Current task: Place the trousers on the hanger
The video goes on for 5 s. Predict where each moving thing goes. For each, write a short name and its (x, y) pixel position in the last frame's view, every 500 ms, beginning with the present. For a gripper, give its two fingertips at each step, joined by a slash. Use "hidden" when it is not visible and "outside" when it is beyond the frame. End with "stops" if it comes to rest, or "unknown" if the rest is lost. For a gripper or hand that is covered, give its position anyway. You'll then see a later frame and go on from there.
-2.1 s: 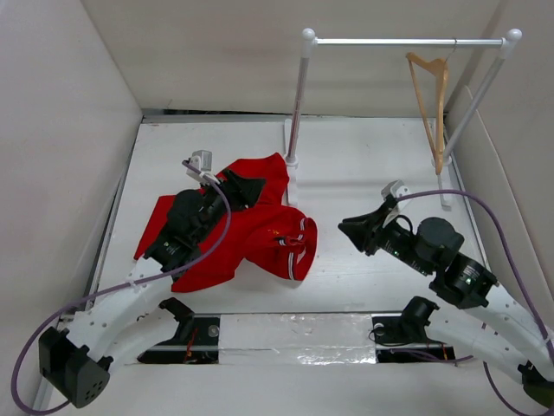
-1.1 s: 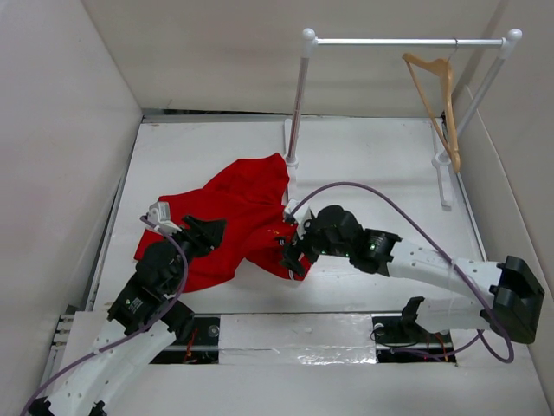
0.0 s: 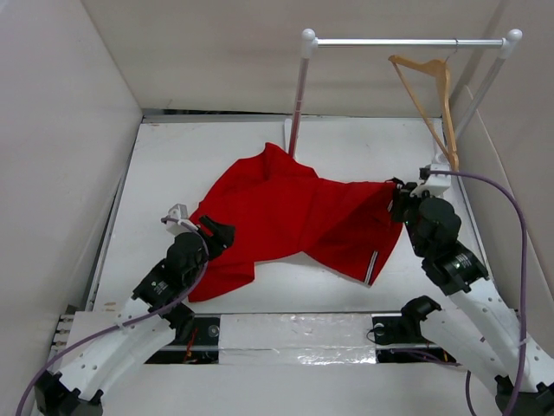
red trousers: (287, 220) (288, 220) (291, 219) (300, 215) (299, 214) (298, 214) (286, 215) (264, 219) (284, 217) (311, 217) (314, 217)
robot's left gripper: (218, 235)/(231, 227) (207, 252)/(218, 242) (212, 248)/(223, 238) (224, 204)/(236, 194) (213, 237)/(213, 237) (231, 250)/(244, 240) (219, 217)/(219, 217) (121, 165)/(121, 165) (204, 110)/(205, 110) (227, 153)/(238, 149) (210, 222)/(218, 218)
robot's right gripper: (397, 188)/(398, 188) (406, 189)/(407, 189) (403, 194)/(404, 194) (392, 196)/(392, 197) (388, 196)/(389, 196) (381, 197)/(382, 197) (377, 198)/(378, 198) (380, 217)/(380, 216) (386, 196)/(387, 196) (404, 189)/(405, 190) (397, 190)/(398, 190)

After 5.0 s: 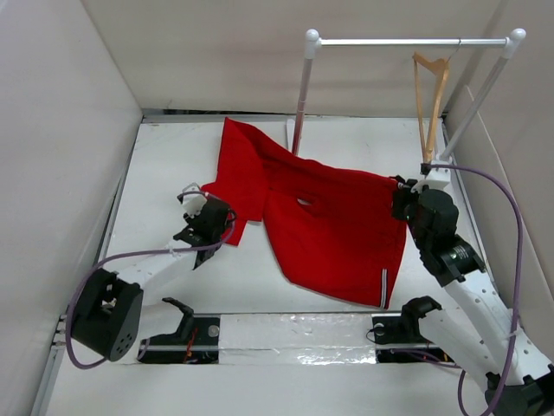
red trousers: (314, 217) (314, 217) (314, 217) (312, 215) (303, 207) (307, 203) (305, 201) (303, 199) (303, 199) (302, 200) (293, 204)
robot's left gripper: (210, 222)/(218, 217) (220, 207)/(225, 204) (217, 214)/(225, 209) (221, 198)/(221, 198) (148, 147)/(148, 147) (128, 142)/(132, 139) (190, 158)/(197, 154) (231, 238)/(239, 236) (230, 241)/(239, 238) (229, 235)/(229, 235) (152, 180)/(152, 180)
robot's right gripper: (397, 190)/(398, 190) (395, 192)/(396, 192) (394, 191)/(394, 191) (393, 192)/(394, 192) (408, 189)/(409, 190) (430, 185)/(430, 185) (404, 163)/(430, 177) (368, 186)/(368, 186) (354, 214)/(359, 213) (359, 215)/(364, 214) (360, 219)/(381, 221)

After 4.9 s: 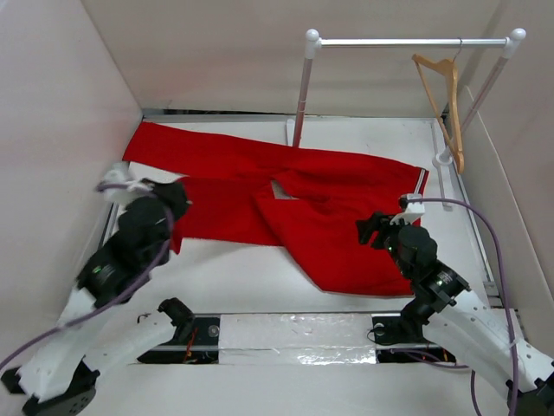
red trousers: (296, 203) (282, 209) (282, 209) (280, 208) (277, 207) (277, 207) (277, 209) (277, 210) (277, 210) (277, 210) (283, 208)
wooden hanger: (444, 101) (430, 100) (438, 101) (433, 100) (433, 100) (441, 101) (440, 101) (437, 101) (440, 101) (433, 101) (442, 100)
robot's left gripper: (181, 182)/(181, 182) (111, 193)/(111, 193) (121, 191)/(121, 191) (167, 188)/(167, 188) (98, 173)/(98, 173) (107, 183)/(107, 183) (141, 172)/(141, 172) (127, 179)/(135, 172) (127, 203)/(128, 202) (176, 218)/(179, 214) (214, 211)/(217, 207)
robot's right gripper: (358, 219)/(378, 219) (376, 219)/(400, 228) (372, 216)/(392, 228) (381, 193)/(400, 203) (378, 213)/(395, 225) (391, 190)/(405, 206) (366, 196)/(384, 204) (354, 203)/(374, 207) (350, 210)/(351, 210) (347, 211)/(351, 210) (350, 209)/(355, 208)

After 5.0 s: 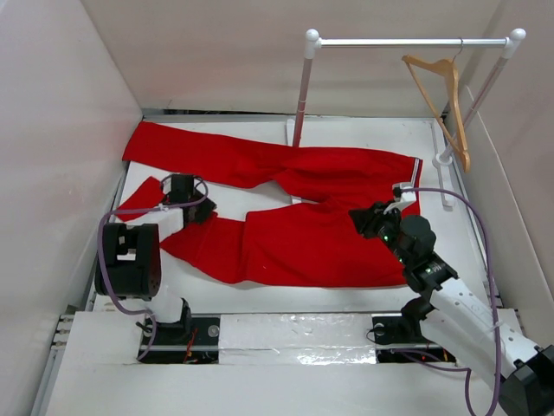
red trousers: (282, 208) (293, 205) (293, 205) (293, 205) (293, 205) (287, 205) (278, 205) (269, 205) (264, 222) (267, 231) (270, 232)
robot's left gripper: (211, 212)/(214, 208) (245, 200)/(251, 195) (166, 191)/(170, 185) (164, 217)/(169, 209) (169, 208)/(169, 208) (132, 170)/(132, 170) (83, 187)/(83, 187) (56, 195)/(56, 195) (53, 201)/(53, 201) (60, 202)/(60, 202) (92, 199)/(92, 199)
robot's right gripper: (350, 209)/(355, 208) (352, 209)/(357, 209) (353, 209)/(353, 209) (350, 211)/(351, 210) (348, 212)/(350, 211) (347, 212)/(359, 211) (366, 217)/(383, 223) (326, 235)/(340, 235) (300, 256)/(309, 255) (318, 250)/(338, 250) (403, 209)/(424, 223)

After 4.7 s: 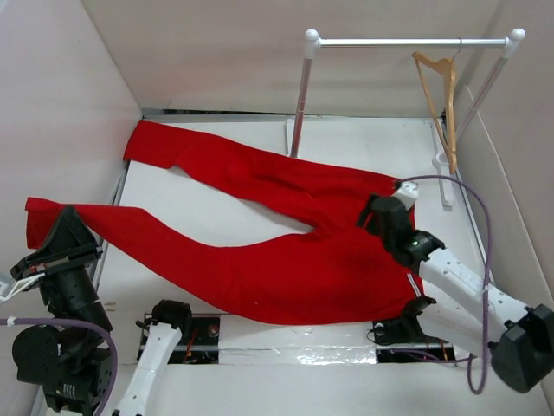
red trousers: (268, 232) (272, 231) (275, 231) (280, 221) (282, 221) (282, 221) (282, 217) (282, 212) (287, 215) (297, 223) (302, 226)
robot's left gripper: (68, 201)/(68, 201) (98, 201)/(98, 201) (93, 207)/(93, 207) (98, 209)/(98, 209) (120, 208)/(120, 208) (116, 212)/(116, 212) (115, 212)/(115, 212) (119, 212)/(119, 212) (118, 212)/(118, 212) (95, 217)/(95, 217) (124, 186)/(124, 186)
robot's right gripper: (362, 213)/(382, 220) (400, 208)/(419, 220) (418, 203)/(418, 203) (416, 177)/(421, 181) (427, 205)/(436, 216) (412, 240)/(415, 243) (408, 214)/(411, 217) (444, 226)/(457, 246) (438, 239)/(438, 240) (482, 233)/(483, 234) (480, 235)/(481, 236)

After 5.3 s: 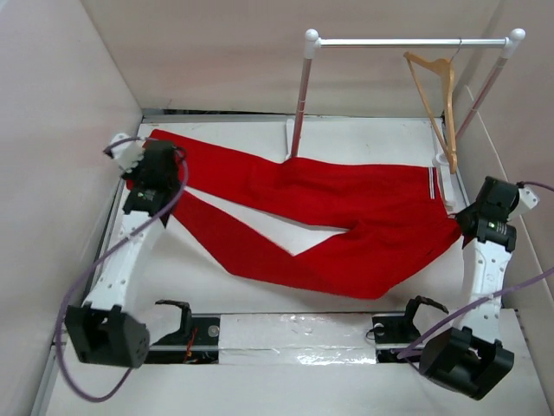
red trousers: (305, 215) (296, 196) (292, 185) (291, 179) stops
wooden hanger: (437, 101) (437, 100) (435, 97) (432, 92) (431, 89) (441, 94) (437, 97) (438, 100) stops
robot's left gripper: (142, 170)/(142, 170) (108, 163)/(108, 163) (109, 139)/(109, 139) (125, 131)/(125, 131) (127, 131)/(137, 123) (138, 170)/(147, 162) (152, 186)/(165, 173) (162, 186)/(172, 173) (168, 178)/(168, 178) (166, 177)/(166, 177) (163, 178)/(168, 173)
robot's right gripper: (470, 220)/(471, 221) (464, 193)/(465, 194) (461, 168)/(462, 169) (451, 162)/(452, 163) (438, 145)/(455, 161) (407, 157)/(425, 173) (402, 198)/(420, 212) (400, 206)/(412, 219) (403, 206)/(405, 209) (409, 197)/(409, 197) (406, 198)/(412, 203)

